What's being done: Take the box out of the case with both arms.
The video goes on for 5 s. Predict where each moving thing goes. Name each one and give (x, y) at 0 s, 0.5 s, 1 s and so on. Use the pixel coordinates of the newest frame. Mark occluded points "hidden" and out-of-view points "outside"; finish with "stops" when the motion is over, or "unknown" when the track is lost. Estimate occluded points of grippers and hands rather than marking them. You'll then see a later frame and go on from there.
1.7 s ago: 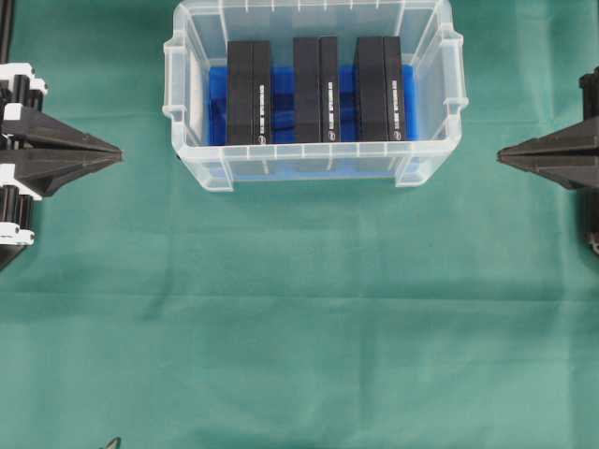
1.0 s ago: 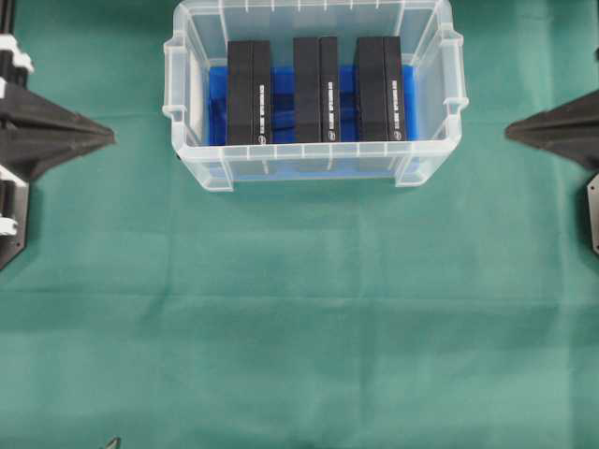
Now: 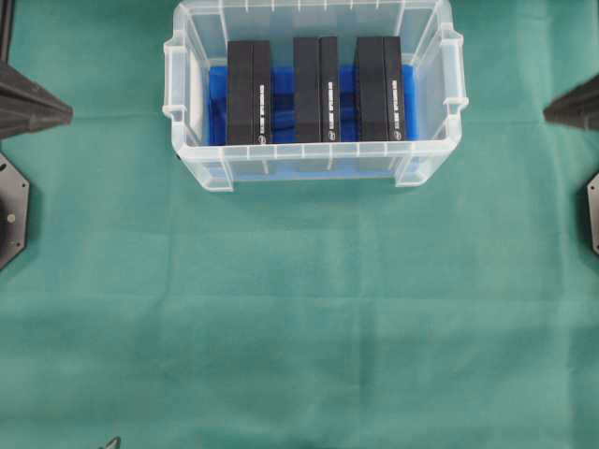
robot's left gripper: (42, 116) (9, 153) (5, 152) outside outside outside (3, 57) (2, 68) (3, 70) stops
robot's right gripper: (578, 129) outside outside outside outside outside outside outside stops

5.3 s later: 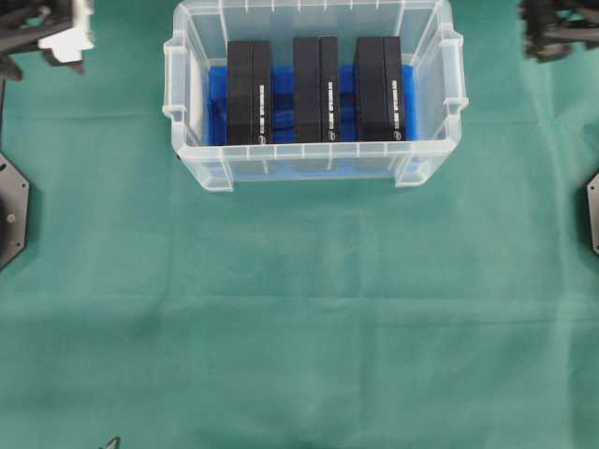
robot's left gripper: (42, 61) (143, 39) (226, 39) (239, 45) (242, 45) (242, 46) (242, 46) (245, 47) (243, 70) (245, 87) (247, 95)
robot's right gripper: (563, 45) (458, 35) (389, 46) (388, 48) (388, 48) (392, 50) (392, 50) (392, 51) (392, 71) (387, 86) (388, 90)

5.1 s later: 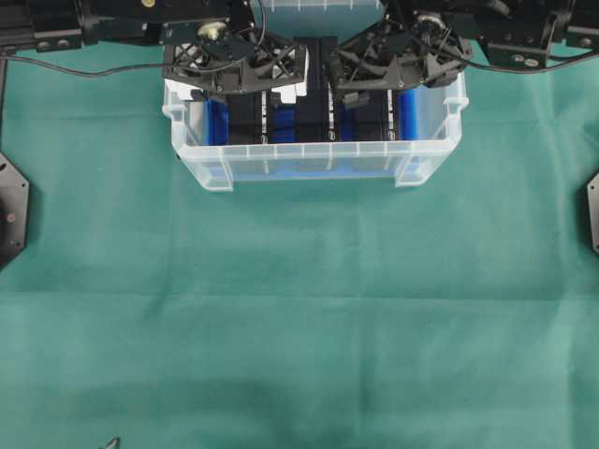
black box: (250, 97) (250, 97) (247, 97) (247, 93) (248, 89) (243, 74) (226, 50) (217, 39) stops
black box: (376, 94) (373, 94) (380, 93) (385, 86) (390, 80) (400, 62) (414, 33) (421, 19) stops
robot's left gripper: (246, 95) (246, 96) (245, 97) (245, 97) (245, 88) (239, 46) (221, 4) outside stops
robot's right gripper: (389, 90) (389, 93) (392, 93) (391, 91) (396, 65) (405, 25) outside outside outside stops

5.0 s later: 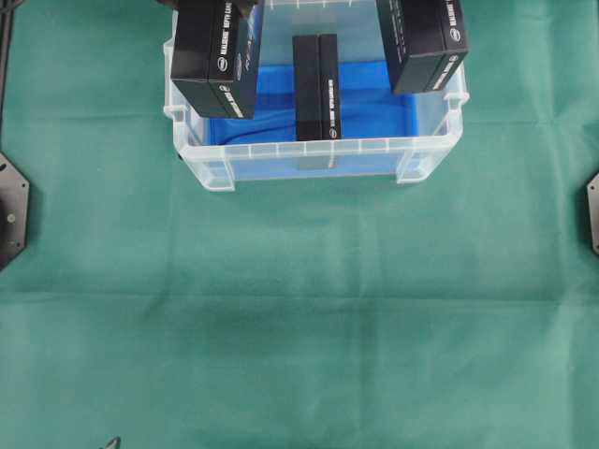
black box: (217, 41) (217, 40) (221, 62) (229, 133) (226, 223) (217, 258) (214, 259) (213, 258) (213, 258) (216, 263) (225, 277)
black box: (421, 22) (421, 22) (424, 44) (426, 116) (429, 203) (438, 234) (440, 236) (440, 236) (440, 236) (435, 244) (421, 264)
robot's left gripper: outside outside outside (226, 107) (214, 224) (207, 252) (205, 252) (205, 251) (205, 251) (204, 251) (212, 275)
robot's right gripper: outside outside outside (427, 87) (439, 195) (454, 227) (455, 228) (455, 227) (455, 227) (449, 231) (426, 261)

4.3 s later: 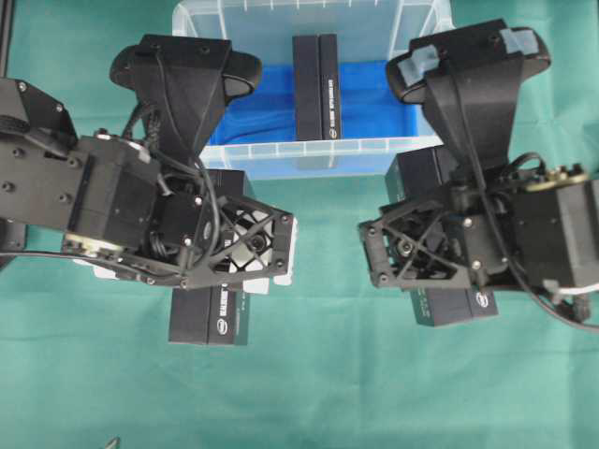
black box: (212, 257) (222, 272) (231, 287) (240, 300) (249, 306) (257, 312) stops
black box: (441, 237) (426, 257) (412, 277) (400, 292) (395, 290) (390, 288) stops
robot's left gripper: (204, 251) (214, 262) (215, 287) (232, 302) (239, 307) (244, 310) (242, 309) (243, 309) (220, 270) (212, 250) (210, 247)
robot's right gripper: (455, 228) (433, 245) (411, 286) (410, 288) (407, 287) (412, 283) (415, 281) (408, 286) (438, 263) (453, 242) (454, 242)

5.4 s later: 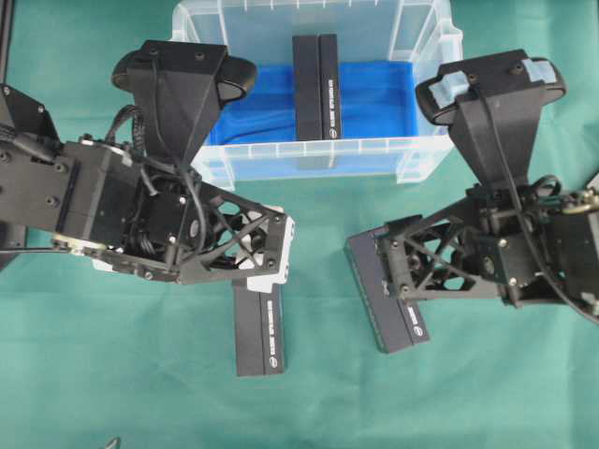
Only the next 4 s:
robot's left gripper: (210, 247) (159, 254) (40, 246) (28, 243) (31, 217) (41, 142) (50, 91) stops
robot's right gripper: (454, 242) (516, 243) outside outside outside outside outside stops

